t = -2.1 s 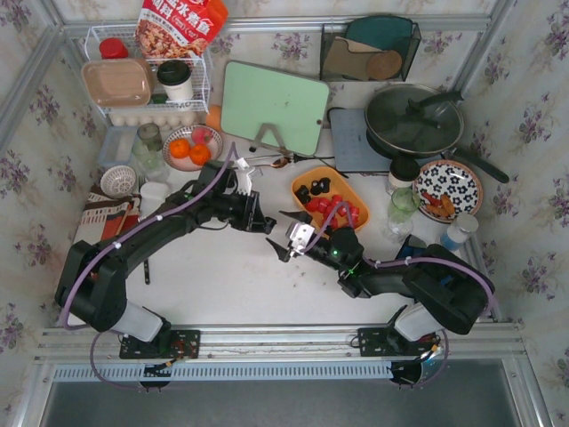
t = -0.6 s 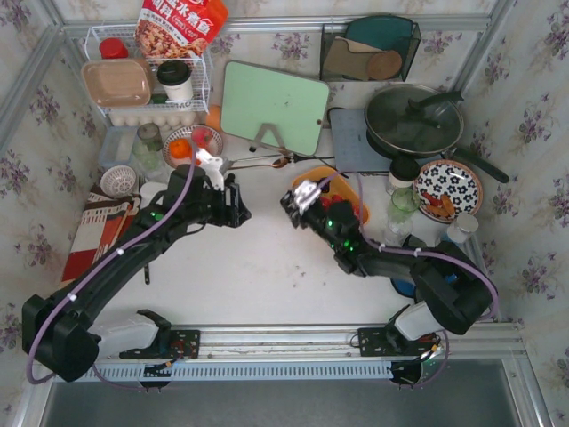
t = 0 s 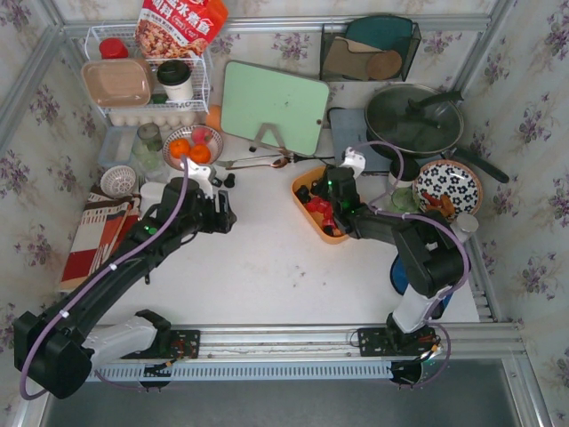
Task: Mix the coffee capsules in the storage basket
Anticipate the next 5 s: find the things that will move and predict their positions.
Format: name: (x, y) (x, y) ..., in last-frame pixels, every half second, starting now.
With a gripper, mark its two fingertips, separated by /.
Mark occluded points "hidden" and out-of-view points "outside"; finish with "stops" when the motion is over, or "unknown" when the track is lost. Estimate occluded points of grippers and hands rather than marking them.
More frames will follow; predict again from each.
black coffee capsule: (216, 181) (216, 181) (216, 181) hidden hidden (215, 181) (213, 181) (210, 179) (210, 179) (210, 182) (232, 189)
robot's left gripper: (215, 214)/(235, 217) (213, 214)/(234, 216) (210, 198)/(230, 197) (210, 182)/(228, 178) (204, 186)/(221, 181) (207, 187)/(221, 182) (210, 190)/(218, 187) (199, 185)/(213, 182) (204, 175)/(214, 173) (206, 179)/(212, 177) (225, 183)/(231, 181)
robot's right gripper: (320, 180)/(333, 184) (322, 173)/(343, 181) (328, 183)/(350, 185) (326, 197)/(344, 196) (320, 205)/(337, 203) (315, 208)/(332, 206) (313, 210)/(330, 207) (311, 209)/(328, 206) (309, 212)/(326, 208) (308, 213)/(325, 209) (306, 218)/(322, 207)

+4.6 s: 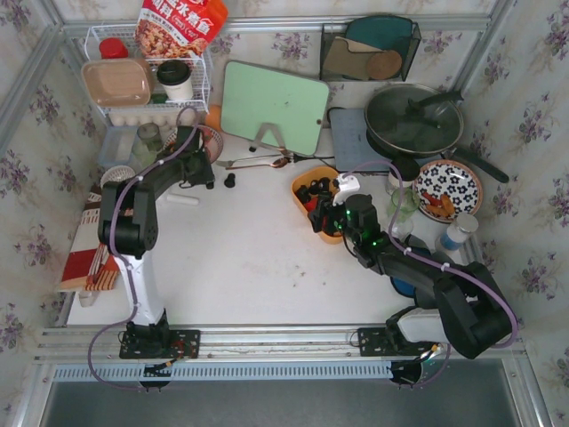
black coffee capsule: (210, 183) (239, 191) (268, 210) (274, 218) (274, 217) (275, 217) (291, 213) (317, 203) (327, 194) stops
robot's left gripper: (207, 181)/(213, 180) (235, 187)/(241, 187) (266, 211)/(271, 212) (271, 217)/(276, 219) (272, 217)/(276, 219) (271, 214)/(279, 219) (251, 203)/(266, 208) (219, 184)/(237, 182) (221, 179)/(239, 178) (223, 180)/(238, 179) (227, 185)/(235, 184)
robot's right gripper: (308, 213)/(325, 209) (301, 219)/(317, 204) (279, 233)/(292, 205) (267, 229)/(280, 201) (268, 227)/(276, 208) (269, 225)/(275, 210) (288, 219)/(297, 205) (313, 203)/(327, 196) (327, 199)/(345, 196) (323, 200)/(344, 196) (324, 204)/(343, 199)

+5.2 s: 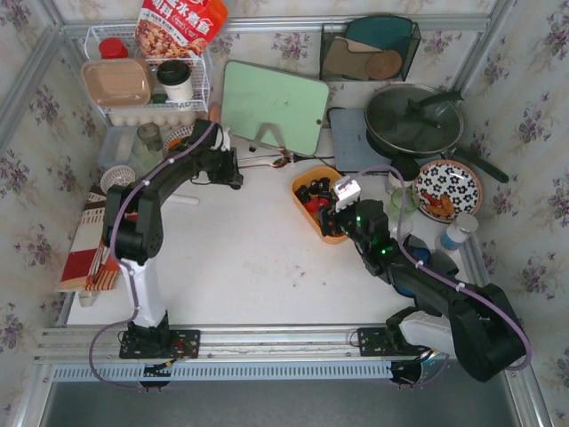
black coffee capsule: (236, 182) (266, 196) (289, 206) (292, 208) (293, 208) (299, 206) (319, 201) (330, 194) (331, 195) (336, 203) (336, 204)
robot's left gripper: (234, 183)/(242, 183) (268, 200)/(275, 202) (283, 208)/(290, 211) (287, 210)/(293, 213) (284, 209)/(295, 214) (258, 194)/(276, 202) (210, 204)/(234, 208) (205, 209)/(230, 212) (202, 208)/(227, 212) stops
robot's right gripper: (315, 213)/(336, 201) (288, 215)/(307, 191) (281, 223)/(299, 197) (283, 217)/(296, 199) (284, 217)/(293, 203) (289, 217)/(299, 204) (319, 203)/(333, 201) (324, 193)/(338, 195) (321, 187)/(349, 190) (358, 196)/(389, 201) (367, 204)/(398, 209)

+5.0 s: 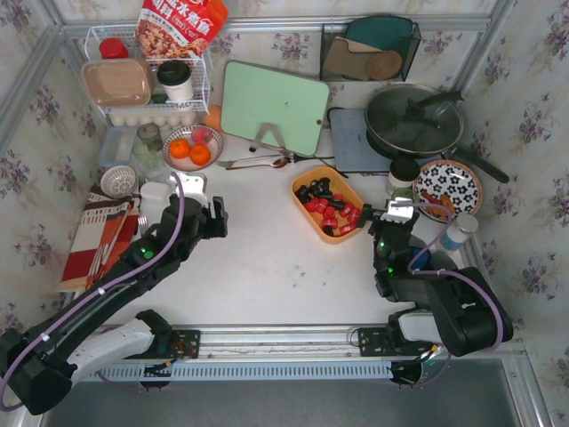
black coffee capsule: (325, 195) (325, 195) (325, 195) (319, 195) (315, 196) stops
black coffee capsule: (336, 204) (336, 204) (336, 204) (326, 205) (320, 208) stops
orange storage basket: (331, 205) (331, 205) (331, 205) (320, 206) (315, 206) stops
robot's left gripper: (201, 212)/(226, 214) (204, 213)/(229, 215) (206, 212)/(231, 214) (205, 213)/(230, 215) (207, 212)/(232, 215) (206, 212)/(231, 215) (201, 216)/(226, 218) (177, 214)/(205, 216) (149, 226)/(180, 223) (154, 211)/(184, 210) (157, 212)/(186, 211)
robot's right gripper: (367, 204)/(398, 208) (358, 188)/(390, 188) (340, 187)/(367, 187) (326, 199)/(350, 202) (327, 197)/(353, 198) (355, 195)/(384, 196) (362, 206)/(392, 204) (368, 197)/(398, 198) stops

